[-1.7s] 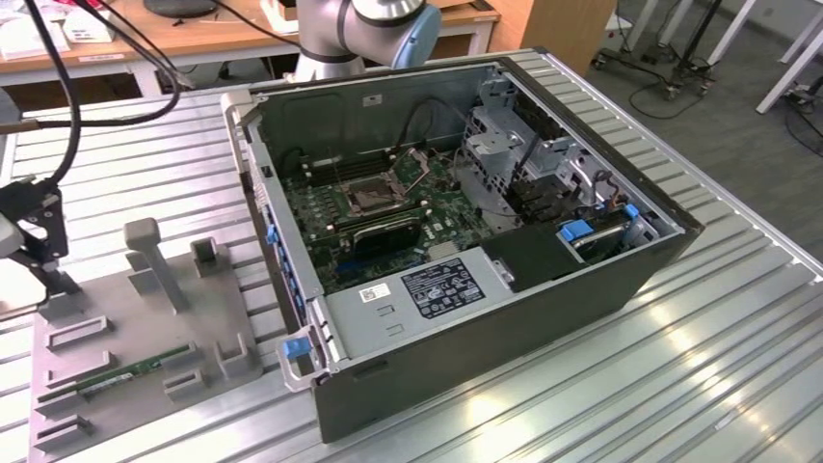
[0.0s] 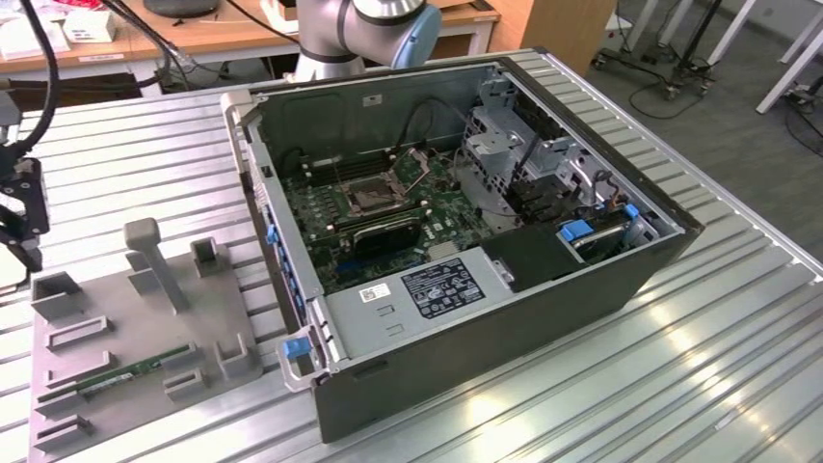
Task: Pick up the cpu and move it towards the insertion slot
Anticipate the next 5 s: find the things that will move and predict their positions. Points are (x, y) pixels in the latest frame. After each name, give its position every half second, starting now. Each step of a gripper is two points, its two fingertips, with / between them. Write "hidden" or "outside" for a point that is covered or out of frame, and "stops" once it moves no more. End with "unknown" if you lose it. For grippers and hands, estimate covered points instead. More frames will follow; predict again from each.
square silver CPU: (4, 270) (3, 266) (3, 265) (2, 265) (1, 263) (1, 260) (0, 258) stops
gripper: (124, 327)/(70, 344) (121, 323)/(66, 340) (121, 323)/(66, 340) (121, 323)/(66, 340) (120, 321)/(64, 338) (117, 316)/(60, 333) (114, 313)/(57, 330) (114, 312)/(56, 329) stops

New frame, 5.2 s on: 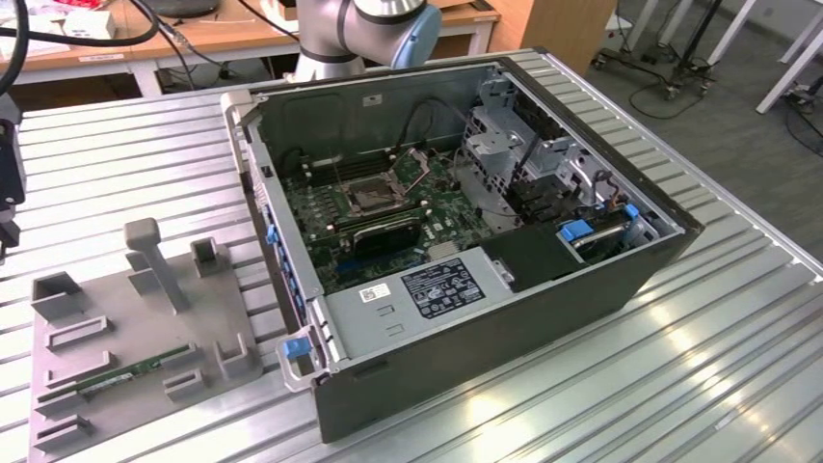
gripper: (111, 307)/(52, 325) (110, 307)/(52, 324) (108, 304)/(50, 321) (106, 300)/(46, 318) (104, 297)/(43, 314) (103, 295)/(42, 313) (102, 294)/(41, 312) (101, 293)/(40, 311) (100, 292)/(39, 310) stops

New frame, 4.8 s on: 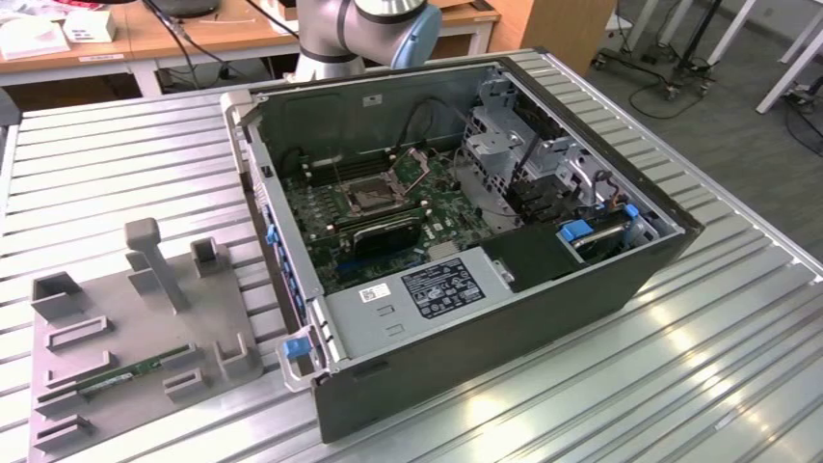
gripper: (98, 288)/(36, 306) (96, 285)/(33, 303) (94, 282)/(30, 300) (92, 280)/(29, 298) (93, 280)/(29, 298) (98, 278)/(35, 296) (107, 276)/(44, 293) (113, 275)/(51, 292) (118, 273)/(57, 290) (123, 272)/(62, 289) (128, 270)/(68, 287)

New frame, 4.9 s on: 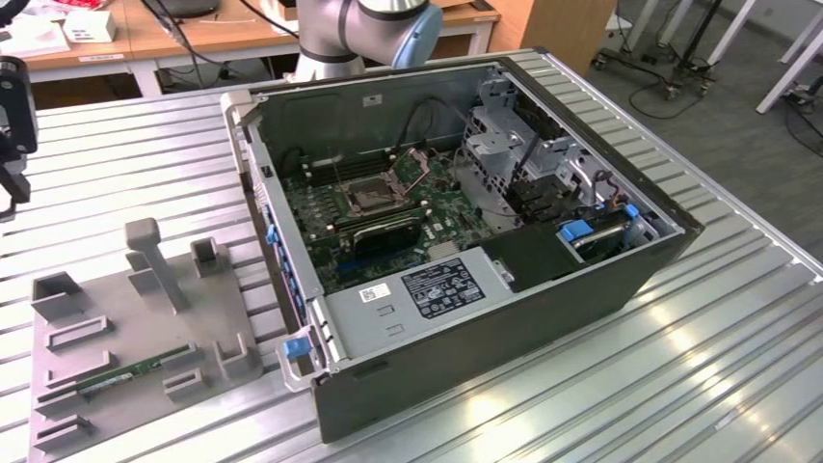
square silver CPU: (0, 205) (3, 203) (7, 201) (10, 200) (14, 199) (17, 198) (20, 198) (24, 197) (29, 196) (40, 194) (53, 191)
gripper: (127, 271)/(67, 288) (134, 269)/(74, 286) (140, 268)/(80, 284) (148, 265)/(89, 282) (151, 265)/(92, 281) (151, 265)/(93, 281) (155, 264)/(97, 280) (160, 262)/(103, 278) (167, 261)/(110, 276) (175, 259)/(118, 274) (185, 256)/(129, 271)

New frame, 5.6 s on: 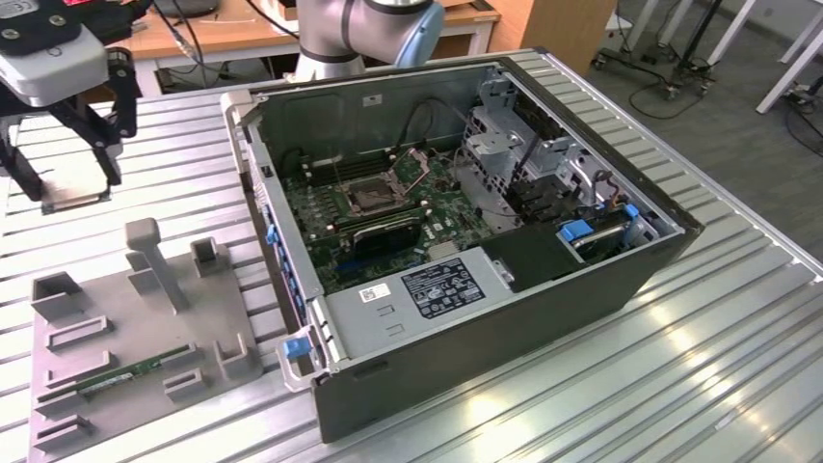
square silver CPU: (73, 186) (94, 182) (115, 178) (136, 174) (157, 170) (177, 167) (192, 164) (210, 160) (229, 157) (247, 154) (263, 151)
gripper: (200, 252)/(146, 267) (214, 248)/(162, 263) (230, 244)/(179, 258) (247, 240)/(197, 253) (264, 235)/(215, 249) (278, 231)/(230, 245) (291, 228)/(245, 241) (305, 225)/(259, 237) (320, 221)/(276, 233) (335, 217)/(292, 229) (347, 213)/(306, 225)

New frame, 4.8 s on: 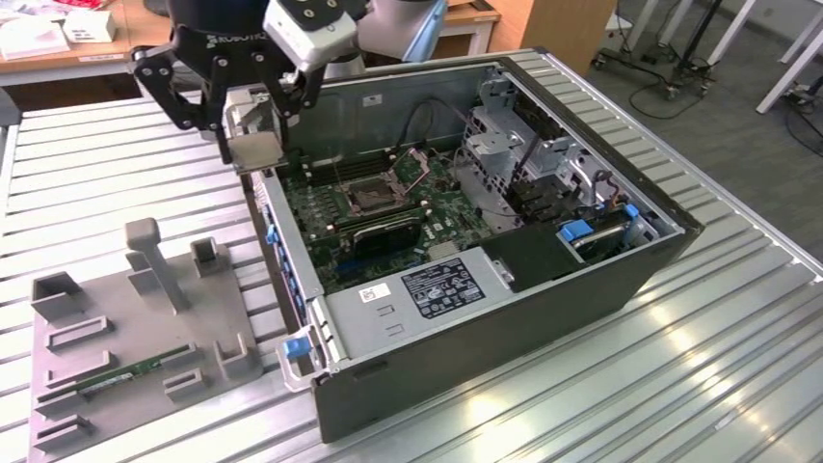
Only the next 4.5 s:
square silver CPU: (257, 152) (273, 149) (289, 146) (304, 143) (319, 140) (332, 138) (338, 136) (342, 135) (344, 135) (350, 134)
gripper: (342, 215)/(300, 226) (355, 211)/(314, 223) (369, 208)/(328, 219) (381, 204)/(342, 215) (394, 201)/(355, 212) (404, 198)/(366, 209) (411, 196)/(374, 207) (412, 196)/(375, 207) (413, 196)/(375, 207) (418, 195)/(382, 205)

